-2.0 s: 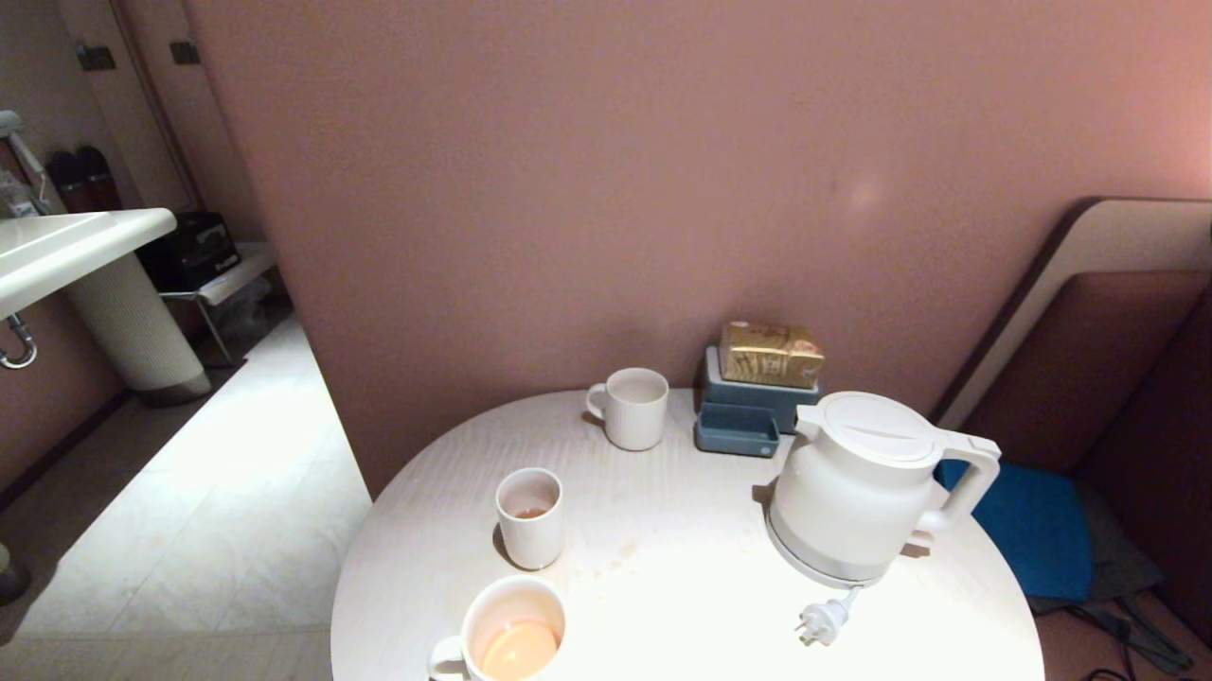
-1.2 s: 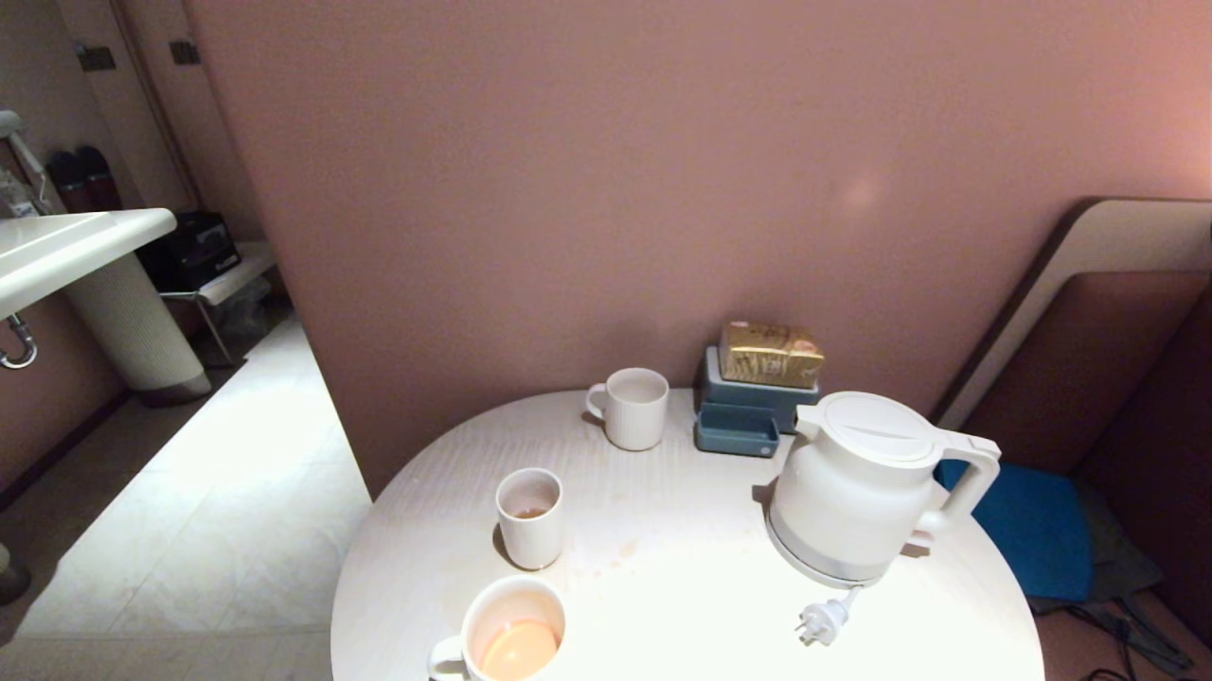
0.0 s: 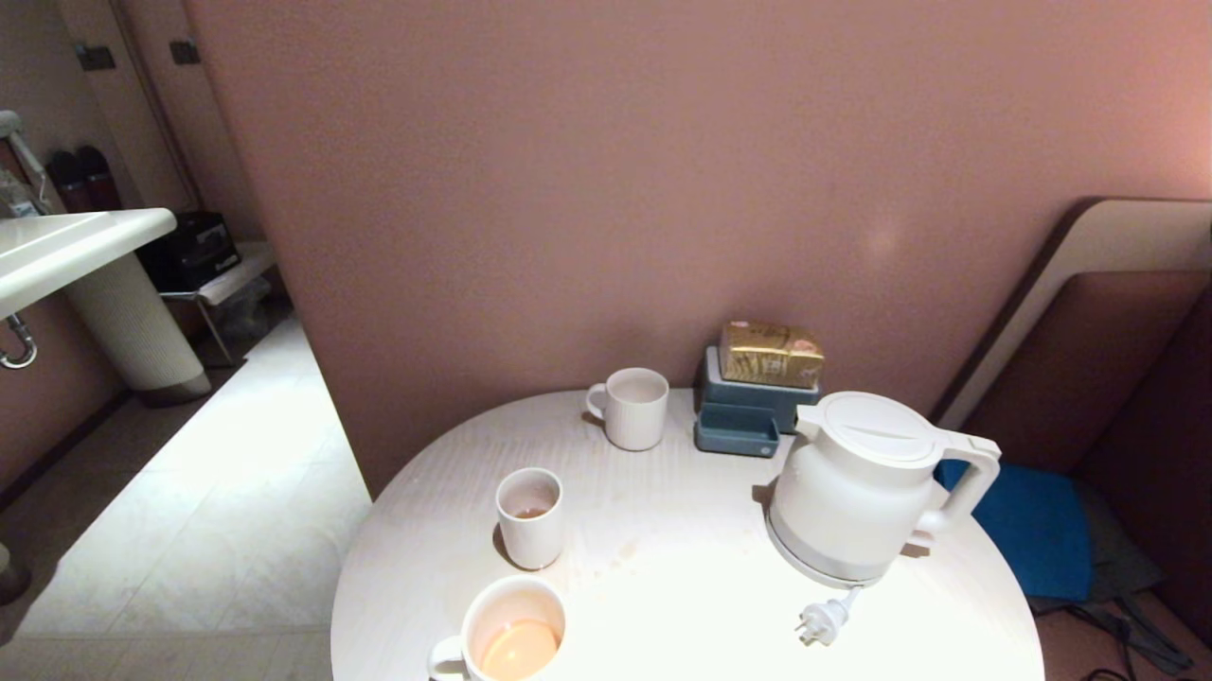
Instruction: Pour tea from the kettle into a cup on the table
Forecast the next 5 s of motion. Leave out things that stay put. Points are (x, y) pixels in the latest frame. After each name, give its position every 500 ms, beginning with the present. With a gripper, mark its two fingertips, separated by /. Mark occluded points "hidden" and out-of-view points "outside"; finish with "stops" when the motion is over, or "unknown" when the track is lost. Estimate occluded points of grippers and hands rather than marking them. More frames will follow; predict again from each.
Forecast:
robot's right gripper: outside (1172, 610)/(1177, 610) (1088, 618)/(1092, 618) (1013, 531)/(1017, 531) (982, 517)/(1014, 522) (960, 494)/(1034, 500) (942, 486)/(1026, 492) (928, 457)/(1016, 462) (919, 442)/(1005, 445) (910, 446)/(994, 447) (905, 442)/(989, 443)

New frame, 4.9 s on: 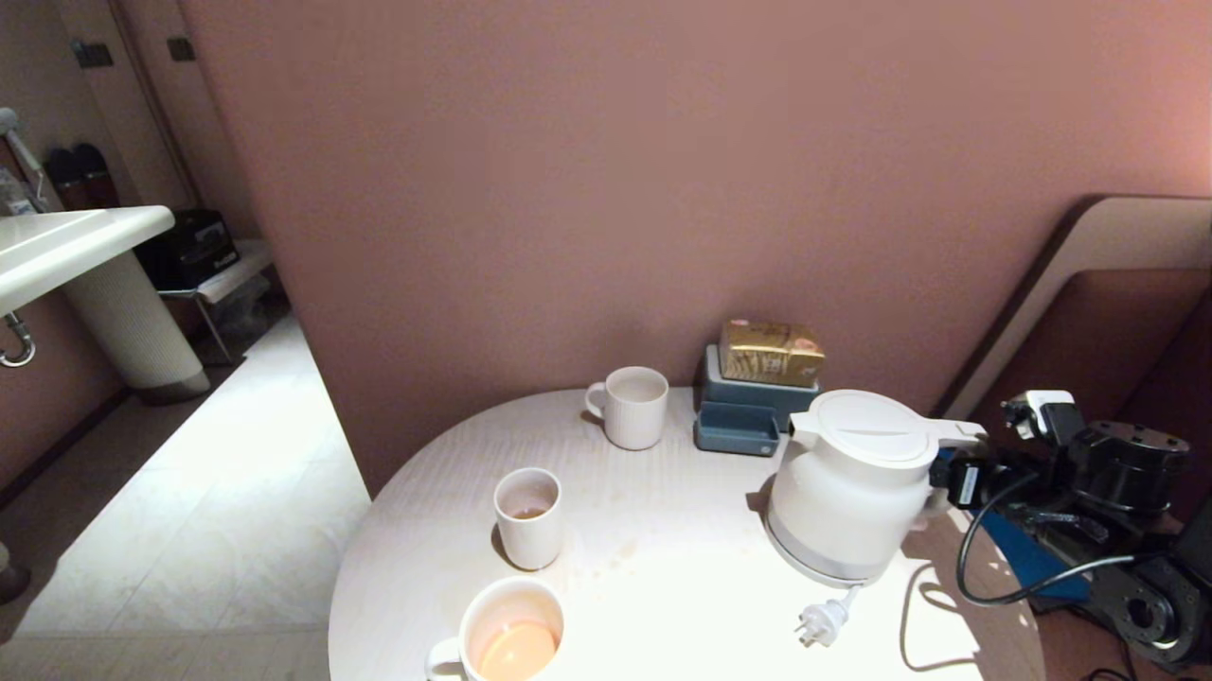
white power plug: (824, 619) (824, 619) (824, 619) (824, 619) (824, 619) (821, 619) (822, 619) (829, 619) (828, 597) (811, 599) (808, 600)
robot's right gripper: (905, 444)/(989, 445) (920, 440)/(1005, 442) (923, 445)/(1011, 448) (930, 437)/(993, 438) (914, 435)/(988, 436) (903, 438)/(981, 438) (911, 434)/(993, 436) (937, 436)/(989, 438) (945, 433)/(959, 434) (912, 431)/(925, 431) (912, 422)/(925, 423)

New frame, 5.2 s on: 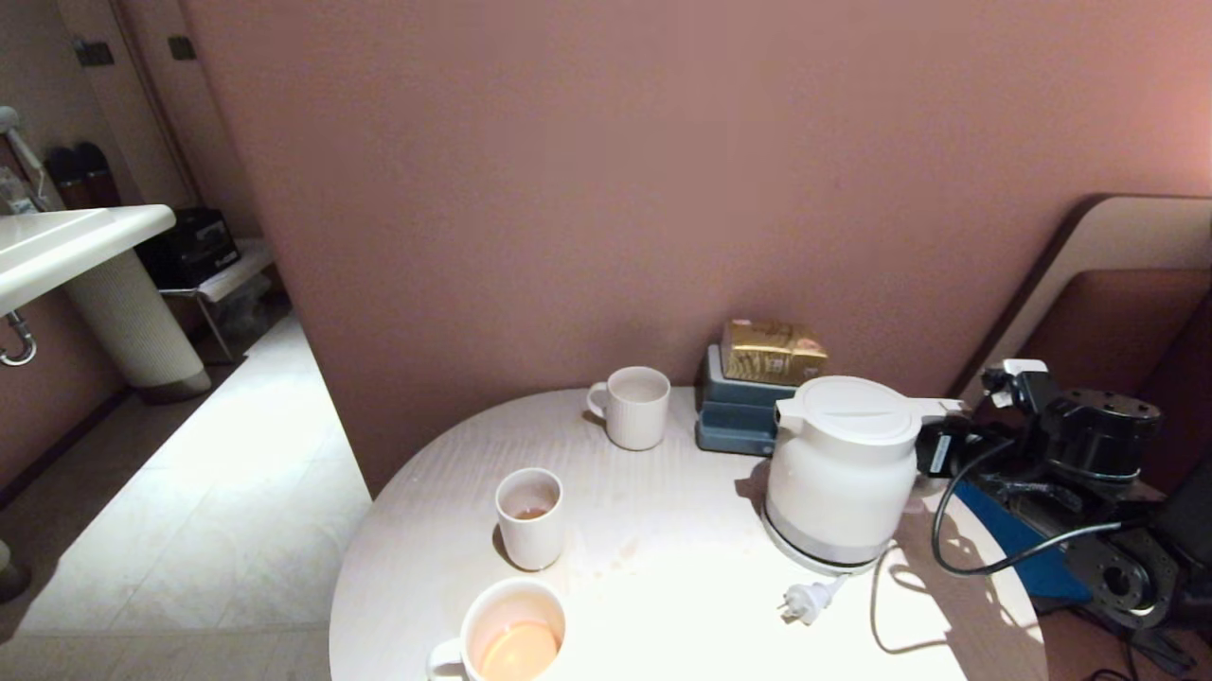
white electric kettle: (848, 467) (851, 447) (845, 428) (776, 417) (689, 460) (671, 472) (653, 484) (640, 478) (641, 467) stops
robot's right gripper: (916, 411)/(930, 412) (925, 383)/(941, 383) (913, 357)/(930, 358) (844, 333)/(862, 333) (753, 366)/(771, 363) (709, 396)/(727, 392) (698, 388)/(716, 382) (690, 379)/(707, 372) (685, 365)/(702, 357) stops

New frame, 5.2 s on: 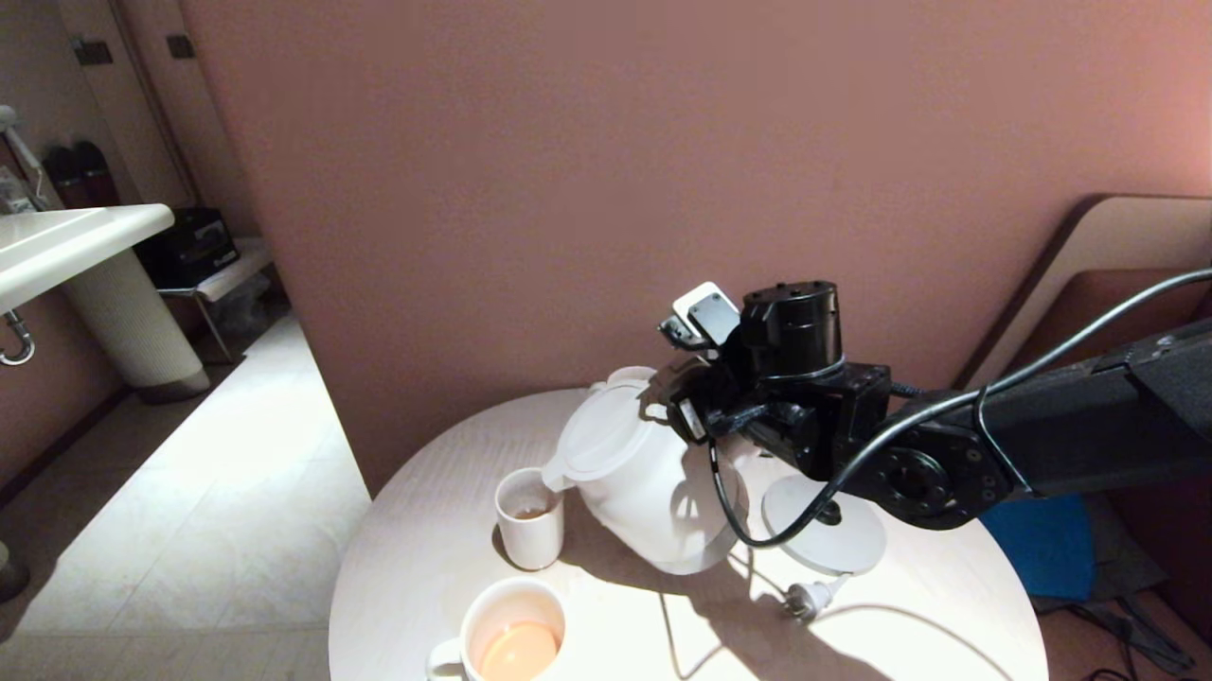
robot's right gripper: (683, 368)/(699, 358) (683, 374)/(698, 364) (676, 358)/(691, 348) (671, 350)/(685, 339) (662, 349)/(676, 337) (654, 352)/(668, 340) (651, 356)/(664, 344) (653, 356)/(666, 344) (653, 358)/(666, 346) (669, 366)/(683, 355) (693, 357)/(710, 348)

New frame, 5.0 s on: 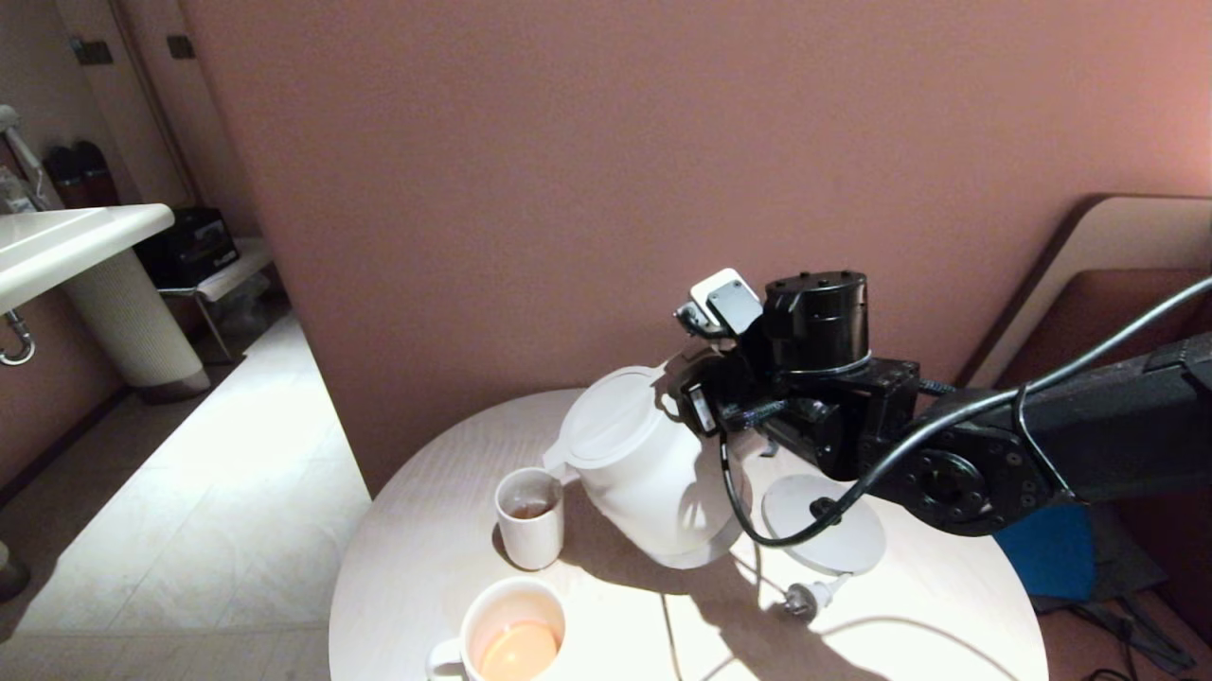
white electric kettle: (655, 463) (671, 514) (651, 554) (639, 563) (638, 554) (642, 542) (647, 531) (650, 528) (647, 517) (640, 508) (636, 523)
robot's right gripper: (693, 357)/(710, 348) (710, 389)/(727, 378) (681, 425)/(700, 411) (671, 425)/(688, 409) (663, 418)/(680, 401) (652, 405)/(668, 388) (656, 398)/(670, 382) (662, 396)/(676, 379) (659, 382)/(673, 365) (651, 372)/(664, 355) (660, 376)/(673, 359)

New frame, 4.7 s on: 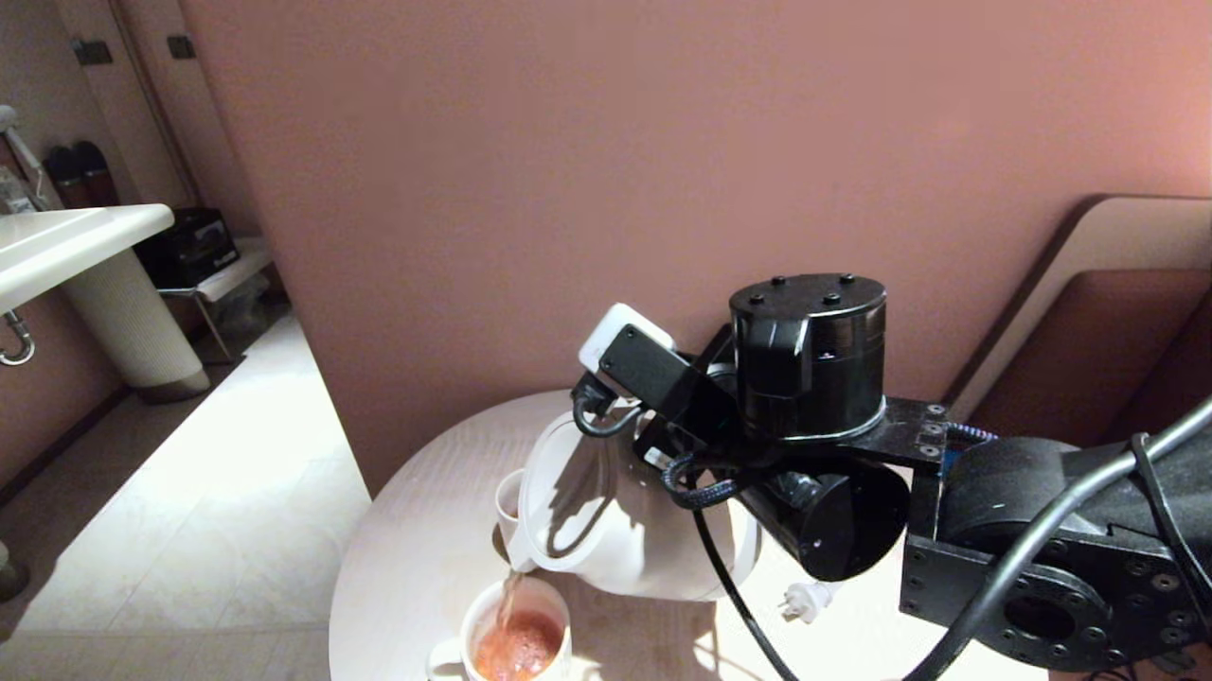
white electric kettle: (636, 505) (635, 538) (634, 571) (670, 553) (712, 515) (787, 482) (825, 470) (842, 470) (856, 471) stops
robot's right gripper: (650, 369)/(664, 352) (665, 394)/(678, 378) (676, 438)/(692, 425) (721, 460)/(740, 453) (793, 420)/(813, 419) (875, 413)/(893, 415) (909, 408)/(925, 411) (924, 424)/(939, 426) (939, 426)/(953, 428) (917, 441)/(964, 444) (915, 473)/(988, 474)

